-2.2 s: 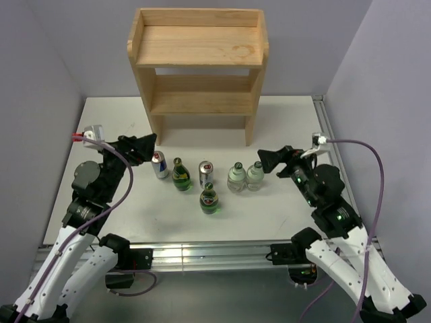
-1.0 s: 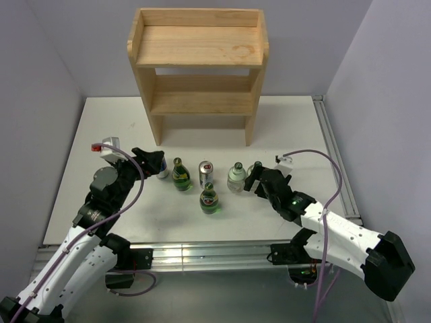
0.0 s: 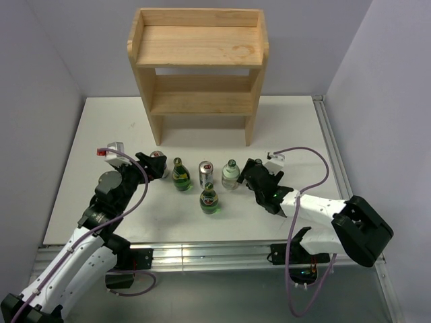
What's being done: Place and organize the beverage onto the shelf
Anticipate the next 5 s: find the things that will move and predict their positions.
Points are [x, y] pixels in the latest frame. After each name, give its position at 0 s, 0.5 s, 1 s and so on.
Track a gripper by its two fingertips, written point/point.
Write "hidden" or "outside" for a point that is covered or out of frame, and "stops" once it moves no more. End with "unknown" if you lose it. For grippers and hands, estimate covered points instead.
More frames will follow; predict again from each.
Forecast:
clear glass bottle: [255, 175] [256, 174] [258, 173] [261, 167] [261, 120] [242, 71] [247, 43] [255, 34] [253, 33] [251, 32] [250, 29]
robot's right gripper: [243, 172]/[263, 180] [244, 170]/[263, 177] [246, 168]/[262, 174] [248, 167]/[266, 172] [244, 121]/[265, 126] [228, 71]/[253, 74] [226, 55]/[251, 55] [244, 41]/[269, 43] [235, 44]/[258, 46] [233, 45]/[256, 47] [232, 44]/[254, 47]

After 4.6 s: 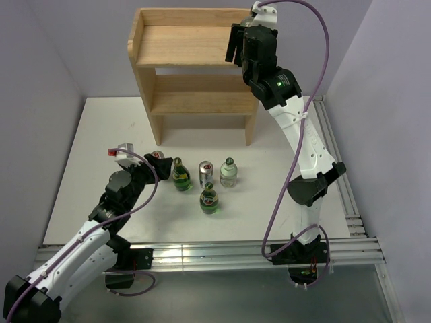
clear glass bottle: [251, 32] [250, 29] [249, 28] [247, 26] [241, 26] [238, 26] stops
robot's right gripper: [233, 45]/[256, 47] [233, 43]/[255, 47] [233, 40]/[255, 45] [230, 39]/[251, 45] [225, 39]/[246, 43] [223, 41]/[246, 45] [217, 48]/[244, 50] [220, 54]/[248, 58] [221, 96]/[248, 97] [230, 143]/[256, 143] [227, 179]/[250, 178]

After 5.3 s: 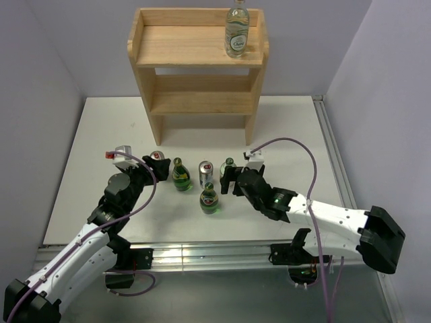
clear glass bottle: [228, 174] [228, 174] [229, 172] [230, 172] [232, 170] [235, 163] [235, 130] [222, 102] [210, 75] [213, 53] [220, 43]
robot's right gripper: [221, 180]/[243, 179] [217, 180]/[238, 178] [216, 177]/[237, 176] [219, 173]/[239, 174] [223, 169]/[239, 172] [225, 165]/[243, 167] [219, 127]/[241, 128] [190, 85]/[215, 83] [194, 74]/[217, 70] [199, 58]/[224, 56] [207, 47]/[231, 47]

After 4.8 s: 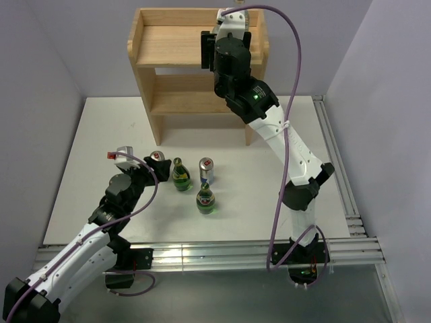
clear glass bottle: [223, 42] [213, 44] [217, 38] [217, 37] [216, 36] [215, 35] [215, 34] [213, 32] [213, 31] [212, 28] [209, 28]
robot's right gripper: [210, 47]/[234, 47] [201, 51]/[224, 50] [203, 45]/[226, 46] [201, 43]/[224, 44] [201, 42]/[223, 43] [200, 41]/[223, 43] [200, 40]/[222, 43] [198, 42]/[222, 45] stops

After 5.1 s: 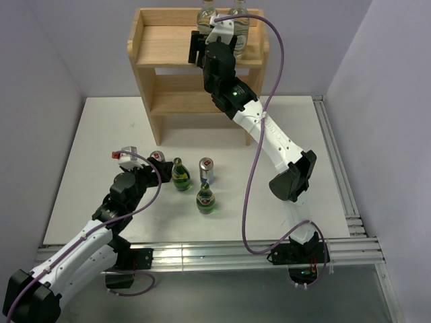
robot's right gripper: [196, 44]/[219, 46] [192, 44]/[219, 46] [195, 49]/[223, 51] [201, 62]/[229, 64] [206, 124]/[232, 124] [211, 183]/[236, 180] [204, 207]/[228, 203] [199, 208]/[222, 203] [194, 201]/[216, 196] [191, 197]/[213, 193] [193, 196]/[212, 193]

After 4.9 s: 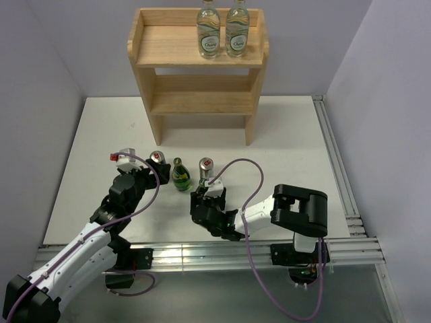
green glass bottle: [204, 196] [206, 191] [210, 175] [223, 121] [223, 99] [232, 92] [234, 87] [237, 84] stops
robot's right gripper: [193, 197]/[211, 194] [198, 200]/[217, 196] [196, 181]/[218, 176] [211, 126]/[234, 126] [211, 111]/[233, 110] [224, 105]/[244, 106] [225, 98]/[245, 99] [228, 97]/[247, 99] [228, 94]/[247, 96] stops

